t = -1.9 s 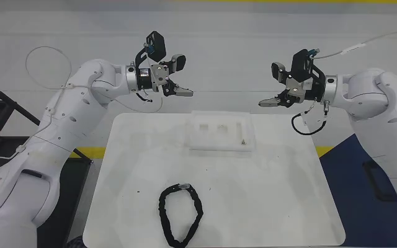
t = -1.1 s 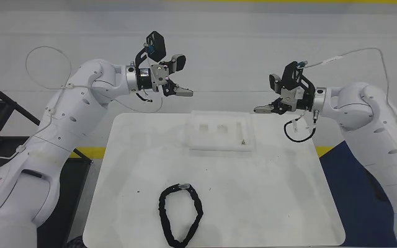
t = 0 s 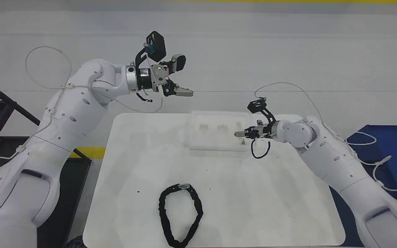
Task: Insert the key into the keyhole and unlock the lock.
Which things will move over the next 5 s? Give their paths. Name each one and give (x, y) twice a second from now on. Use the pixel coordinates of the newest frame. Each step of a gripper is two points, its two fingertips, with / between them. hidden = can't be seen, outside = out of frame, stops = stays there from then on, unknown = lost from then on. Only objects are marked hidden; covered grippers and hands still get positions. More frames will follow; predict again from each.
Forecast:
small metal key: (243, 143) hidden hidden hidden hidden hidden hidden hidden (237, 138) (233, 138) (242, 135)
robot's right gripper: (234, 135)/(256, 127) (229, 143)/(252, 135) (229, 143)/(252, 136) (227, 150)/(248, 136) (228, 147)/(246, 138) (235, 144)/(245, 140) (239, 144)/(244, 143) (243, 142)/(243, 142) (239, 137)/(239, 137) (230, 140)/(230, 140) (245, 131)/(245, 131)

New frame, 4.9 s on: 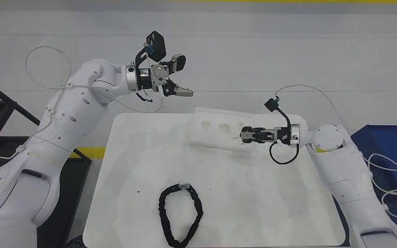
small metal key: (239, 137) (257, 125) stops
robot's left gripper: (185, 59)/(193, 95) (185, 59)/(193, 95) (185, 64)/(193, 99) (176, 97)/(184, 127) (185, 125)/(189, 156) (188, 140)/(187, 172) (187, 140)/(187, 172) (184, 155)/(183, 189) (180, 169)/(177, 205) (181, 170)/(179, 203) (185, 187)/(185, 190)
robot's right gripper: (239, 135)/(240, 135) (260, 124)/(260, 124) stops

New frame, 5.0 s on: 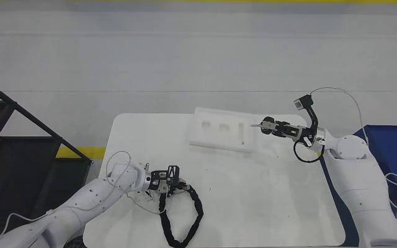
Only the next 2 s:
small metal key: (257, 125) (257, 125) (256, 131) (258, 136) (261, 141)
black chain lock: (181, 215) (184, 210) (201, 181) (213, 169) (222, 167)
robot's left gripper: (185, 187)/(185, 190) (192, 178)/(192, 180) (210, 166)/(210, 168) (226, 159)/(226, 161) (233, 159)/(233, 160)
robot's right gripper: (260, 124)/(260, 124) (260, 124)/(260, 124) (259, 125)/(259, 125) (261, 139)/(261, 139) (265, 138)/(265, 138)

